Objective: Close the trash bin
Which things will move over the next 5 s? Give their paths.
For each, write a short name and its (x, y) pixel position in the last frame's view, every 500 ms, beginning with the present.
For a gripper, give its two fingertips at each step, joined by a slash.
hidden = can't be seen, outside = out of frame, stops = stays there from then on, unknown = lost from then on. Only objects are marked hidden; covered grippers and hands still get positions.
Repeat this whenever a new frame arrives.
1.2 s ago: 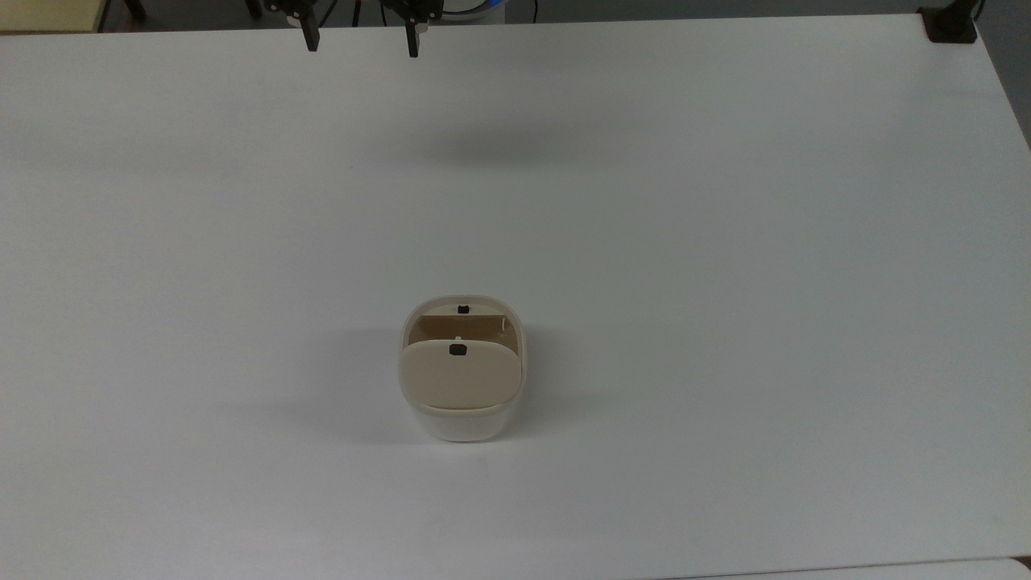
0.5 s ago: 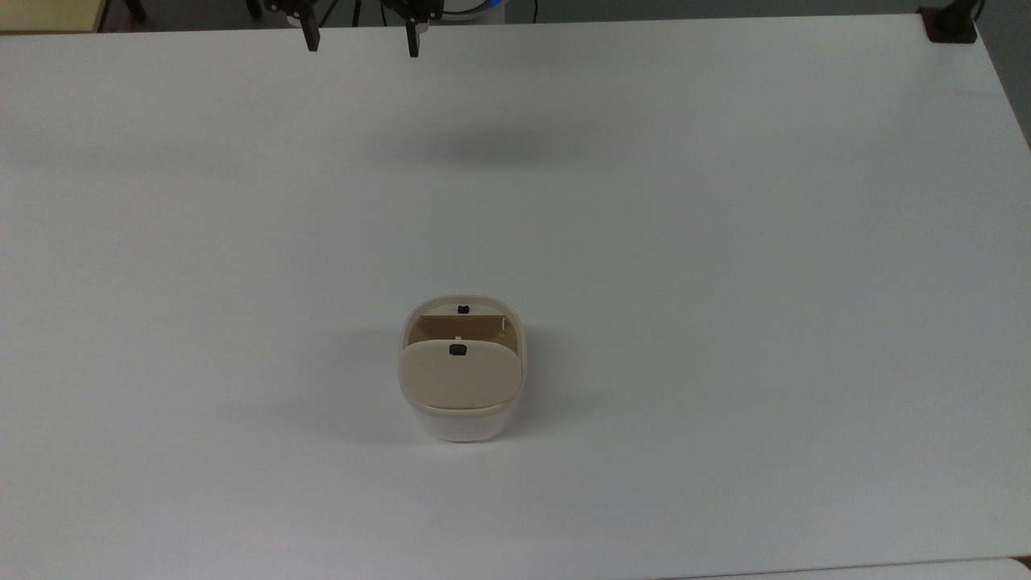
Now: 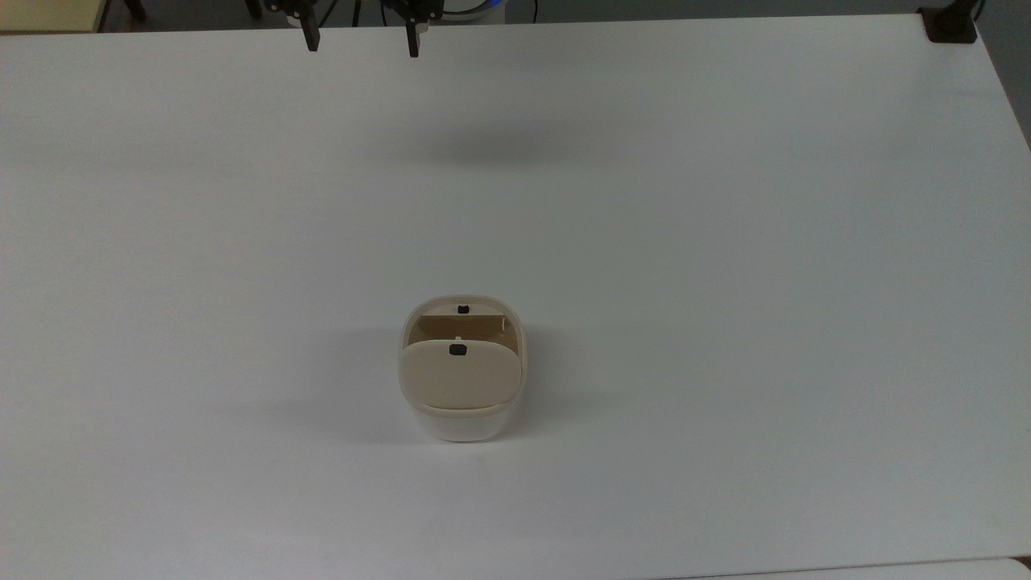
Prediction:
beige trash bin lid: (459, 374) (459, 374) (459, 374) (459, 374) (459, 374) (459, 374) (459, 374) (460, 373) (462, 363) (464, 352) (463, 350)
gripper: (320, 47)/(411, 52) (322, 49)/(414, 54) (374, 125)/(456, 153) (404, 223)/(449, 262) (449, 324)/(451, 327) (464, 367)/(464, 367) (462, 374)/(462, 374) (470, 363)/(470, 363) (475, 338)/(475, 338) (473, 329)/(473, 329) (474, 328)/(474, 328)

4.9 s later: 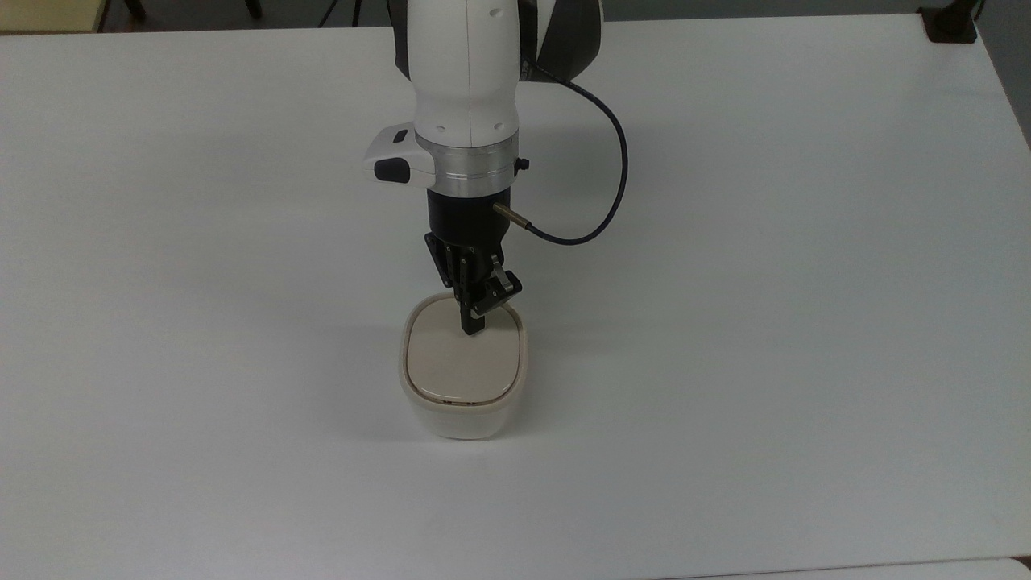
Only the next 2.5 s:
gripper: (475, 328)/(475, 328) (469, 324)/(470, 325) (434, 198)/(436, 200) (401, 42)/(452, 67) outside/(435, 8) (297, 7)/(388, 19)

